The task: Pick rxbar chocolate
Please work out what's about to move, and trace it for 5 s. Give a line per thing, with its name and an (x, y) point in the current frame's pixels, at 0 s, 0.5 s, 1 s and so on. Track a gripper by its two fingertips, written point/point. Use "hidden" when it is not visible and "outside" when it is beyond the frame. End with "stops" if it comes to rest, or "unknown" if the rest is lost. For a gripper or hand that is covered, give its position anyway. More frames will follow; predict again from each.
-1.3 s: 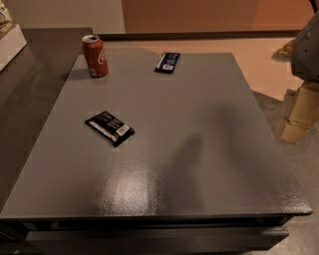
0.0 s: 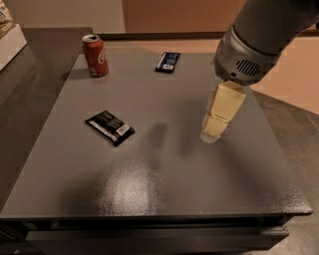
black rxbar chocolate bar: (110, 128) (110, 128) (110, 128) (110, 128) (110, 128) (110, 128) (110, 127) (111, 126) (114, 121) (118, 103) (119, 82)
robot gripper: (208, 139)/(214, 63) (168, 142)/(182, 74) (139, 143)/(158, 82) (117, 144)/(142, 91) (104, 148)/(132, 100) (97, 151)/(126, 107) (104, 143)/(121, 114) (111, 136)/(119, 118) (114, 131)/(123, 114) (119, 114)/(127, 96) (122, 94)/(130, 75)

